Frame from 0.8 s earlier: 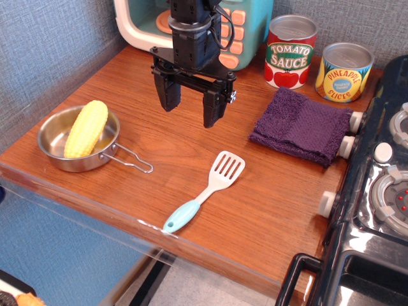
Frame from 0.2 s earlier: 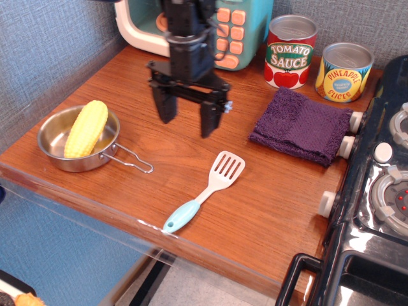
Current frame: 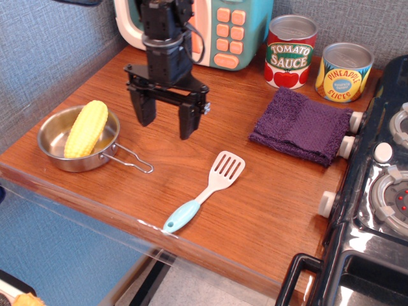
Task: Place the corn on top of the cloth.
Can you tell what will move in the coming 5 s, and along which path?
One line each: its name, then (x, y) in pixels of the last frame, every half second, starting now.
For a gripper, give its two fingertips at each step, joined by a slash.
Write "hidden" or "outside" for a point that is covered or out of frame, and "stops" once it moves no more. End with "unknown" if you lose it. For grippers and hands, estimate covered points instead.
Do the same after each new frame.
yellow corn cob: (87, 129) (87, 129) (87, 129) (81, 131) (75, 132) (100, 109) (181, 83) (248, 100) (291, 108) (292, 109) (291, 113)
black robot gripper: (145, 124)/(186, 138) (95, 124)/(133, 141) (62, 127)/(101, 142) (50, 135)/(89, 149) (54, 143)/(88, 155) (82, 119)/(113, 128) (163, 88)/(194, 98) (229, 106)/(259, 117) (271, 114)/(300, 125) (267, 118)/(302, 130) (253, 106)/(295, 122)

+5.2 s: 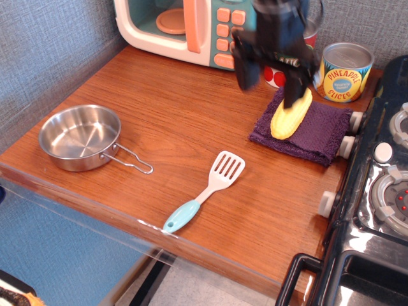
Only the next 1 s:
black robot gripper: (247, 88)/(290, 106) (158, 102)/(200, 119) (125, 123)/(164, 140)

